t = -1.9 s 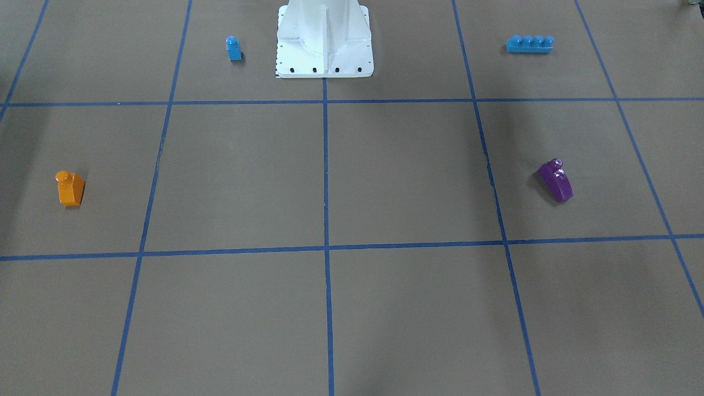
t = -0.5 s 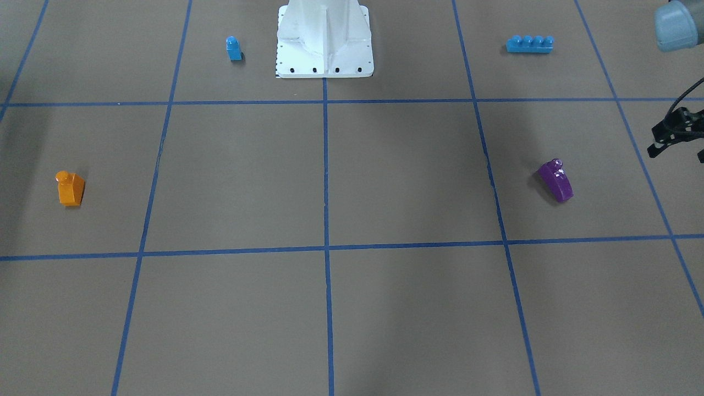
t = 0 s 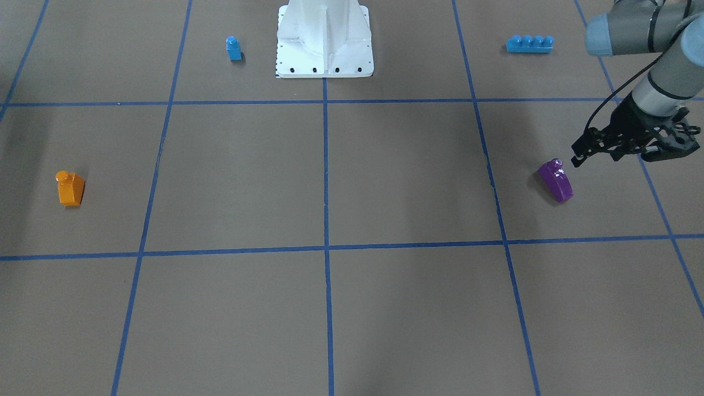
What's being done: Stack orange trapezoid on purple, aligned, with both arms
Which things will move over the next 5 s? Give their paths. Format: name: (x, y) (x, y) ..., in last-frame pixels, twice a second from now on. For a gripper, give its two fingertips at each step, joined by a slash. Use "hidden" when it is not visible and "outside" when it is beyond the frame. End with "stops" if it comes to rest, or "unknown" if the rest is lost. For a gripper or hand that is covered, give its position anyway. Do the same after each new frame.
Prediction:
purple trapezoid block: (556, 180) (556, 182) (557, 183) (557, 184) (538, 187) (502, 190) (425, 199) (345, 210) (324, 219) stops
robot's left gripper: (613, 160)/(576, 165) (581, 162)/(548, 170) (576, 173)/(543, 180) (569, 180)/(542, 186) (554, 181)/(541, 183) (498, 190)/(483, 192) (405, 194)/(390, 192) (346, 213)/(331, 209) (328, 217)/(315, 212) (329, 216)/(316, 211) (334, 218)/(309, 208)

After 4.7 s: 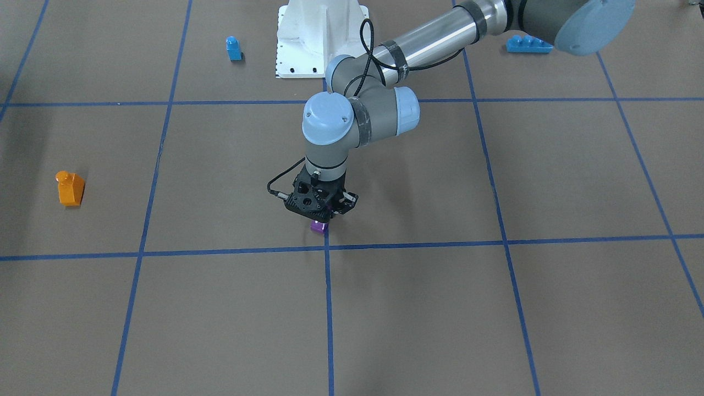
orange trapezoid block: (70, 188) (70, 188) (70, 188) (70, 188) (70, 188) (70, 188) (70, 188) (93, 187) (132, 185) (171, 183) (245, 183)
robot's left gripper: (329, 217)/(316, 212) (338, 218)/(304, 205) (346, 228)/(308, 216) (369, 216)/(325, 206) (418, 194)/(372, 182) (428, 192)/(383, 181) (428, 193)/(383, 181) (428, 192)/(383, 181) (431, 193)/(385, 182) (461, 195)/(415, 185) (542, 189)/(494, 178)
robot's right gripper: outside outside outside outside (53, 175)/(12, 177) (80, 178)/(40, 180) (89, 184)/(52, 187) (84, 185)/(69, 186) (96, 183)/(81, 183) (161, 178)/(144, 176) (263, 181)/(247, 178)

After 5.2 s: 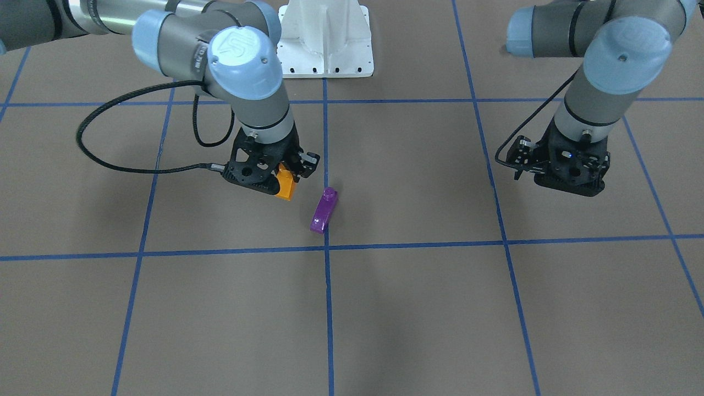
orange trapezoid block: (286, 183) (308, 187) (327, 190) (325, 192) (324, 193) (324, 194) stops
robot's left gripper: (565, 189)/(517, 178) (587, 189)/(539, 178) stops
robot's right gripper: (297, 180)/(282, 175) (329, 180)/(314, 174) (337, 190)/(324, 184) (336, 192)/(323, 186) (336, 193)/(323, 187) (336, 194)/(323, 188) stops

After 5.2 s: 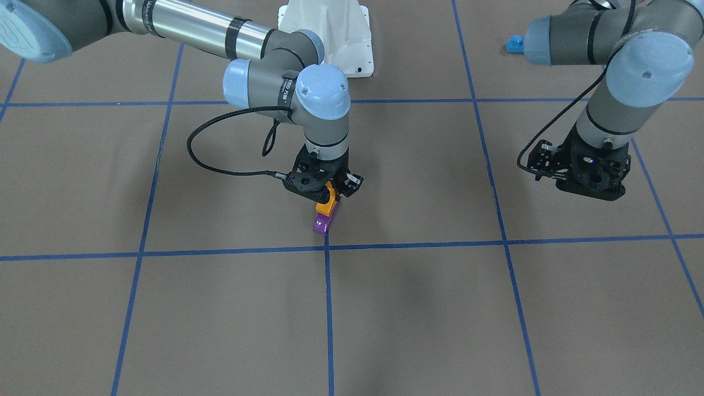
robot's left gripper: (586, 189)/(538, 178) (586, 189)/(538, 179) (587, 189)/(539, 179) (632, 189)/(582, 175) outside/(684, 157) outside outside outside outside stops
robot's right gripper: (338, 199)/(325, 194) (346, 202)/(322, 192) (351, 202)/(313, 188) (259, 194)/(216, 187) (57, 217)/(5, 218) outside outside outside outside outside outside

